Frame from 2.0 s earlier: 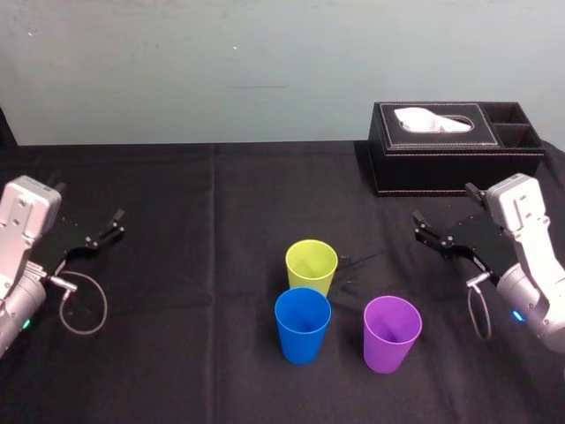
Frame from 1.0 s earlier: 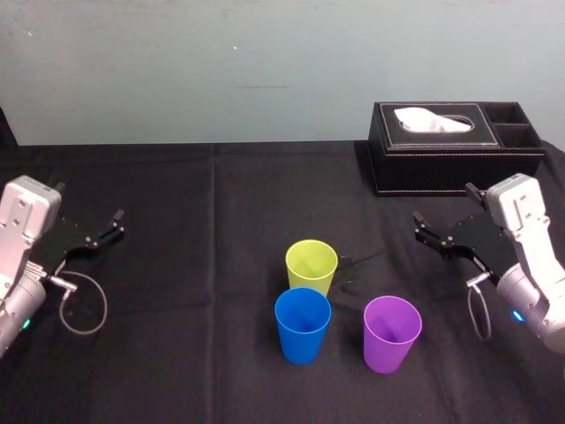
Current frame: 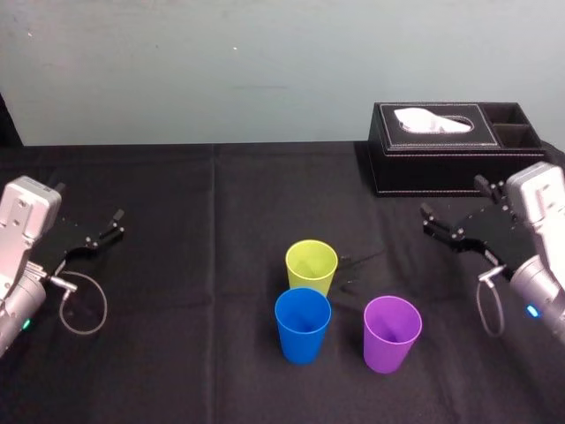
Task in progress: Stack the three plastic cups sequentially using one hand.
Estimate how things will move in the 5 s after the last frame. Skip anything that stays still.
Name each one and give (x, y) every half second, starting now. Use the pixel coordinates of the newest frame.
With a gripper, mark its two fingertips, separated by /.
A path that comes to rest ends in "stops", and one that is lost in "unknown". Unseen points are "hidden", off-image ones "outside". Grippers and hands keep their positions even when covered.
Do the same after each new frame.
robot's right gripper: (423, 201)/(473, 176) (456, 189)/(506, 161) (460, 246)/(500, 209) (467, 293)/(498, 247) (462, 339)/(487, 287) (441, 365)/(464, 313) (421, 363)/(445, 315) (413, 362)/(437, 314) (405, 363)/(428, 314) (391, 362)/(414, 313) (381, 354)/(406, 308)

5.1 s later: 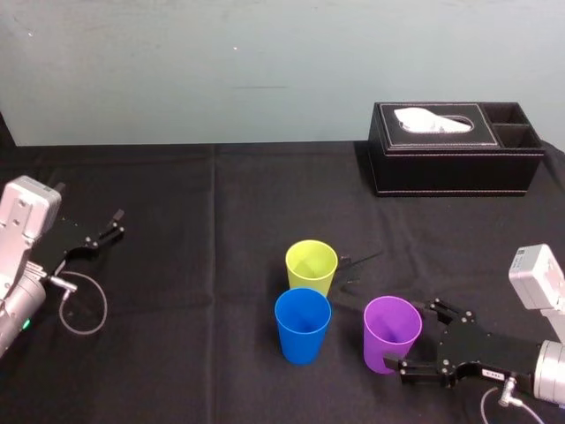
purple plastic cup: (391, 334) (391, 334) (391, 333) (392, 330) (392, 328) (397, 301) (389, 256) (356, 231) (341, 232) (327, 233) (317, 235)
robot's right gripper: (380, 353)/(405, 307) (376, 348)/(402, 303) (377, 347)/(401, 305) (379, 342)/(398, 309) (379, 342)/(398, 309) (384, 313)/(405, 281) (381, 261)/(405, 229) (340, 241)/(364, 210) (316, 234)/(340, 204) (307, 239)/(331, 209) (303, 246)/(326, 215)

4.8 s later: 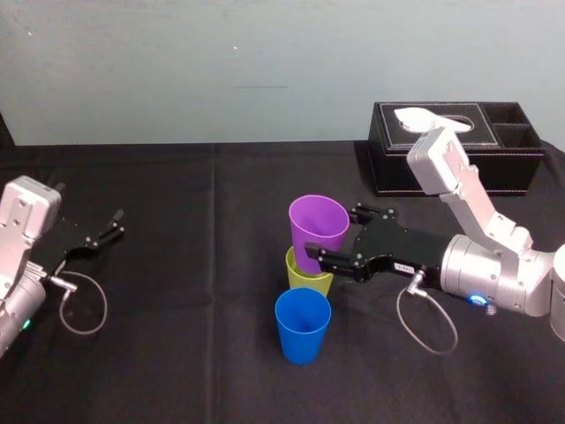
purple plastic cup: (318, 233) (317, 238) (313, 245) (313, 246) (311, 267) stops
robot's right gripper: (304, 243)/(327, 212) (303, 247)/(327, 217) (300, 254)/(323, 224) (300, 255)/(323, 225) (296, 261)/(328, 220) (296, 261)/(328, 219) (324, 243)/(359, 201) (364, 285)/(396, 241) (369, 337)/(399, 289) (344, 354)/(375, 306) (326, 354)/(359, 306)

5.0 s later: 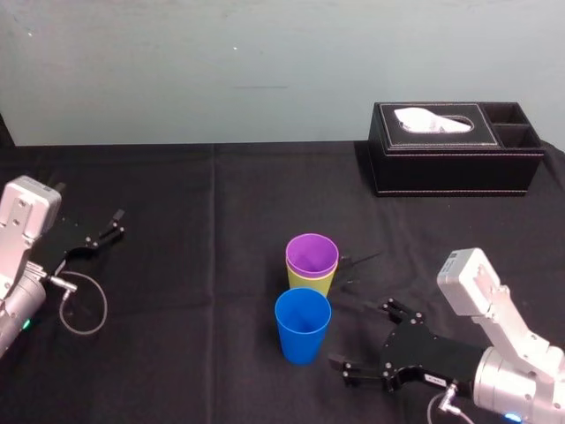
robot's right gripper: (326, 354)/(359, 306) (316, 357)/(348, 310) (307, 358)/(339, 313) (299, 356)/(332, 311) (293, 353)/(326, 308) (283, 350)/(317, 305) (279, 349)/(313, 304) (282, 347)/(316, 303) (282, 344)/(317, 301) (285, 339)/(313, 305) (287, 337)/(311, 307)

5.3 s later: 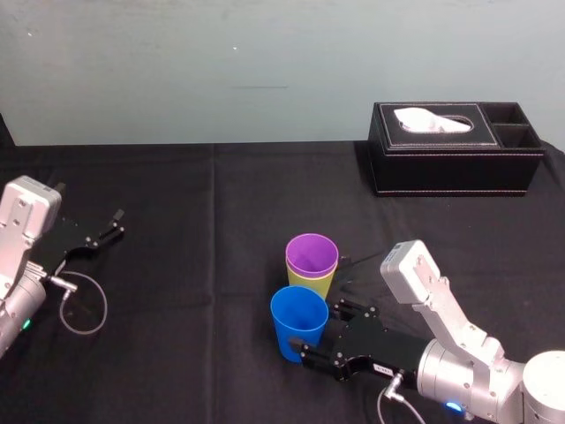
blue plastic cup: (299, 323) (303, 315) (318, 285) (327, 245) (325, 224) (321, 222) (320, 227) (318, 237) (317, 240) (312, 257) (311, 261)
robot's right gripper: (287, 337)/(311, 307) (290, 330)/(314, 300) (303, 309)/(328, 276) (314, 257)/(341, 226) (311, 231)/(338, 205) (307, 231)/(334, 207) (307, 236)/(334, 212) (306, 246)/(332, 222) (303, 251)/(330, 226) (299, 256)/(336, 221) (298, 256)/(337, 220)

